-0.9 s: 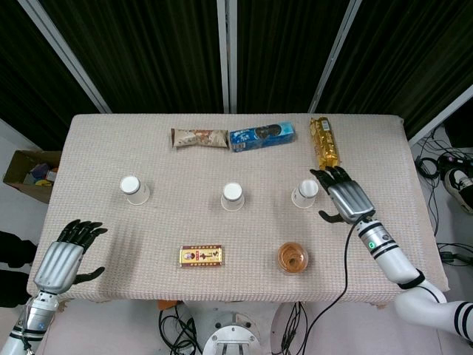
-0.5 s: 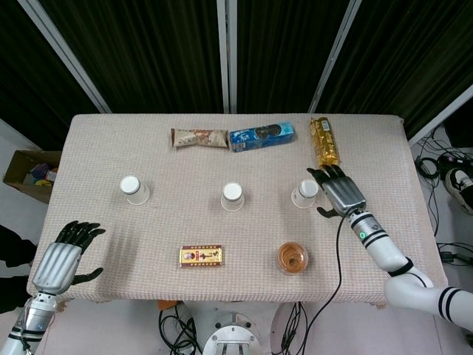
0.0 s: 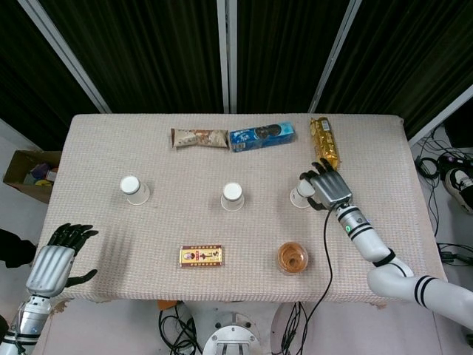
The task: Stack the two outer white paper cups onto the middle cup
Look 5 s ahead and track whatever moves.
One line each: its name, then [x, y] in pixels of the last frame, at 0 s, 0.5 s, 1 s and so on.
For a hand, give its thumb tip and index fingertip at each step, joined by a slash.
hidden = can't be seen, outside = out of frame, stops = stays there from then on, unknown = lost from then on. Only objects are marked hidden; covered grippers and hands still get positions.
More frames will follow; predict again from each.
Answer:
white paper cup: [303, 194] [267, 184] [236, 186] [231, 194] stops
white paper cup: [135, 190] [135, 190] [135, 190] [135, 190] [135, 190] [135, 190] [135, 190] [135, 190] [148, 184] [207, 184] [227, 188]
left robot hand: [97, 271]/[98, 232] [94, 270]/[96, 232] [90, 270]/[90, 232] [89, 271]/[90, 232] [102, 255]/[105, 216] [131, 226]/[138, 189] [145, 200]/[153, 170] [132, 197]/[138, 174] [143, 189]/[147, 169] [200, 192]/[211, 170] [221, 194]/[232, 174]
right robot hand: [308, 199]/[300, 177] [276, 190]/[264, 168] [244, 191]/[231, 170] [237, 197]/[223, 178] [249, 201]/[230, 173] [300, 207]/[286, 170] [342, 214]/[336, 174] [341, 217]/[334, 176] [358, 223]/[356, 183] [390, 234]/[397, 192] [393, 237]/[401, 195]

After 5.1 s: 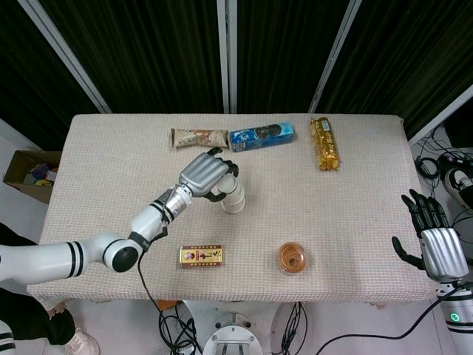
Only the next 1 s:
left robot hand: [225, 195]/[236, 175] [228, 196]/[239, 177] [230, 203]/[241, 185]

